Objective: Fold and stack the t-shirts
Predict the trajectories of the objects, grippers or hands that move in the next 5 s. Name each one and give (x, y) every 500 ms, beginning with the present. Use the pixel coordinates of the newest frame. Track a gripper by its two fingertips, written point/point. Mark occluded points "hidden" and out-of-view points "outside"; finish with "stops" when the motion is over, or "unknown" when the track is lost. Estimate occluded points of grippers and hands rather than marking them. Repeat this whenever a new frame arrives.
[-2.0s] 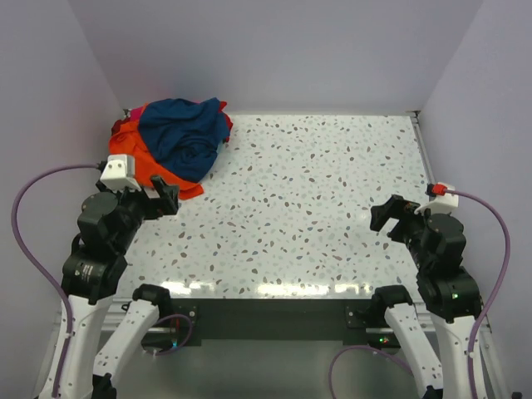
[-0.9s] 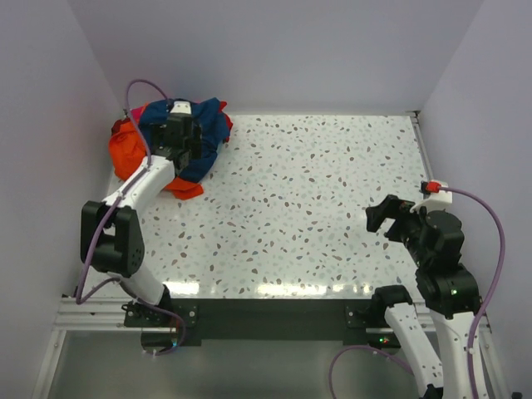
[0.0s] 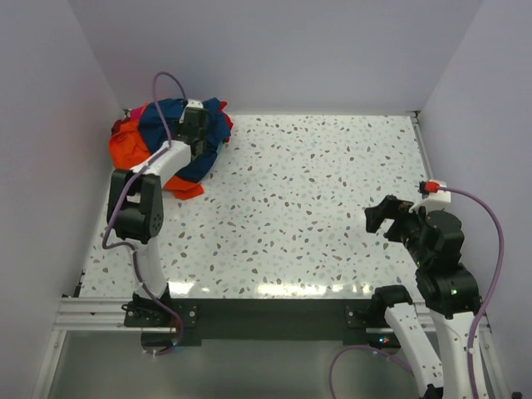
dark blue t-shirt: (185, 136) (204, 146) (243, 180) (269, 242) (274, 247) (274, 247) (274, 247) (274, 247) (274, 247) (276, 246) (285, 241)
robot's left gripper: (178, 144)/(178, 144) (217, 77)/(217, 77) (250, 110)/(250, 110) (316, 192)/(316, 192) (257, 179)/(285, 187) (190, 224)/(218, 216) (184, 236)/(210, 225) (183, 243)/(209, 231) (183, 251)/(208, 238) (194, 245)/(200, 242) (210, 204)/(210, 204)
robot's right gripper: (367, 208)/(397, 214) (365, 207)/(395, 213) (359, 195)/(387, 200) (359, 199)/(384, 205) (346, 210)/(366, 217) (293, 229)/(315, 228) (273, 227)/(295, 224) (278, 222)/(286, 221) (292, 221)/(292, 221) (314, 213)/(314, 213) (349, 183)/(349, 183)

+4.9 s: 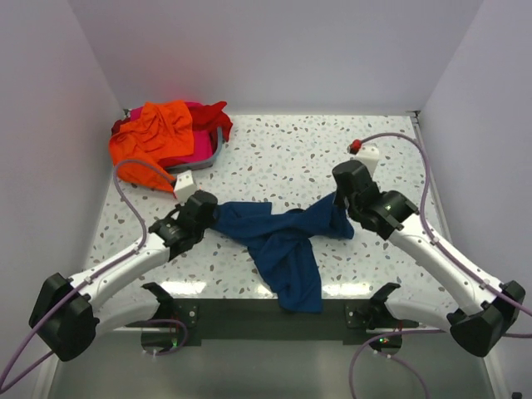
dark blue t-shirt: (283, 242) (295, 237) (293, 238) (293, 238) (293, 238) (272, 245) (269, 246) (260, 241) stops
robot's left gripper: (208, 211)/(208, 211) (195, 225)/(219, 220) (188, 223)/(205, 218) (196, 218)/(212, 215) (202, 214)/(202, 214) (177, 189)/(178, 188) (176, 195)/(177, 195) (157, 177)/(157, 177) (153, 187)/(153, 187) (155, 188)/(155, 188) (157, 189)/(157, 189)
robot's right gripper: (343, 191)/(343, 191) (380, 182)/(380, 182) (377, 193)/(377, 193) (374, 195)/(374, 195) (371, 197)/(371, 197) (315, 214)/(315, 214) (325, 226)/(325, 226) (340, 243)/(340, 243) (322, 255)/(339, 254) (305, 260)/(321, 259) (285, 263)/(298, 261)

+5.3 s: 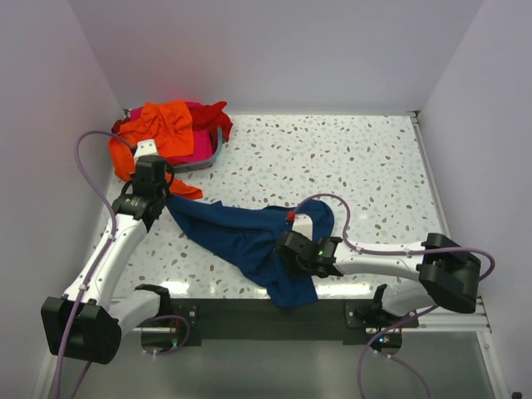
dark blue t-shirt: (262, 243) (261, 244) (261, 246) (261, 246) (261, 246) (259, 246) (261, 219) (289, 176) (319, 171) (318, 206) (323, 171)
robot's left gripper: (157, 189)/(157, 189) (158, 189)/(158, 189) (160, 189)/(160, 189) (161, 189)/(161, 189) (161, 189)/(162, 189) (162, 188)/(163, 187) (161, 153)/(161, 153) (146, 104)/(146, 103) (133, 103)/(133, 103) (175, 115)/(176, 115) (173, 101)/(173, 101)
robot's right gripper: (289, 266)/(293, 266) (262, 271)/(265, 271) (281, 270)/(302, 268) (303, 284)/(322, 285) (293, 283)/(303, 284) (306, 256)/(306, 256) (351, 169)/(351, 169) (428, 82)/(428, 82) (528, 107)/(528, 107) (452, 87)/(452, 87) (424, 68)/(424, 68)

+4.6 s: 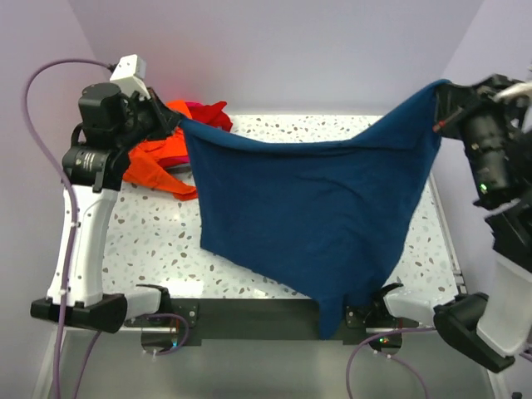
dark blue t-shirt: (314, 206) (325, 162) (328, 170) (316, 200) (311, 198) (312, 202) (312, 202) (312, 202) (312, 202) (312, 195) (313, 190)
robot's left gripper: (179, 115)/(179, 115) (171, 101)/(171, 101) (127, 106)/(128, 106) (192, 119)/(193, 119) (201, 100)/(228, 95) (209, 160)/(235, 158) (212, 186)/(237, 184) (220, 196)/(243, 193) (225, 195)/(249, 192) (226, 184)/(250, 181) (221, 172)/(247, 169)
robot's right gripper: (441, 81)/(441, 81) (432, 70)/(432, 70) outside (425, 70)/(425, 70) (364, 87)/(394, 95) (361, 144)/(391, 154) (351, 176)/(378, 185) (347, 191)/(373, 199) (349, 190)/(373, 199) (355, 175)/(377, 184) (353, 161)/(375, 171)

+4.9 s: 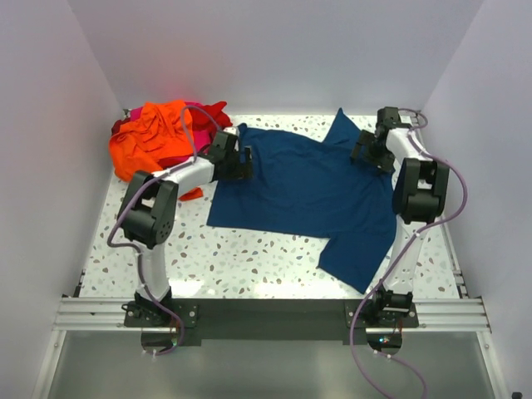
robot's left gripper: (226, 176)/(251, 173) (191, 195)/(216, 189) (195, 216)/(214, 211) (199, 224)/(214, 220) (211, 222)/(212, 222) (218, 204)/(218, 204) (224, 200)/(224, 200) (221, 199)/(221, 199) (207, 195)/(207, 195) stops
robot's right gripper: (354, 163)/(375, 173) (359, 163)/(383, 175) (359, 191)/(383, 204) (357, 205)/(381, 218) (358, 216)/(382, 230) (357, 229)/(380, 244) (358, 233)/(381, 248) (357, 228)/(379, 242) (344, 214)/(368, 223) (358, 234)/(383, 247) (349, 249)/(373, 259)

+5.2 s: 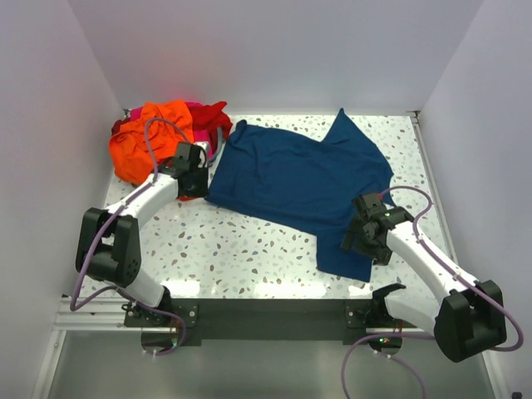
dark blue t-shirt: (308, 184) (308, 184) (308, 184) (308, 184) (308, 185) (303, 188) (299, 190) (297, 188) (296, 186) (295, 183) (294, 181)
robot's left gripper: (206, 194)/(206, 194) (207, 193)/(207, 193) (207, 194)/(207, 194) (207, 195)/(207, 195) (206, 195)/(206, 195) (199, 197)/(199, 197) (193, 205)/(193, 205) (199, 199)/(199, 199) (201, 184)/(201, 184) (200, 178)/(200, 178) (202, 171)/(202, 171)
robot's right gripper: (348, 253)/(372, 263) (349, 272)/(371, 282) (347, 273)/(367, 283) (353, 275)/(354, 276) (353, 274)/(353, 274) (343, 281)/(343, 281) (331, 285)/(331, 285) (338, 243)/(338, 243) (347, 212)/(347, 212) (350, 196)/(350, 196) (351, 187)/(351, 187)

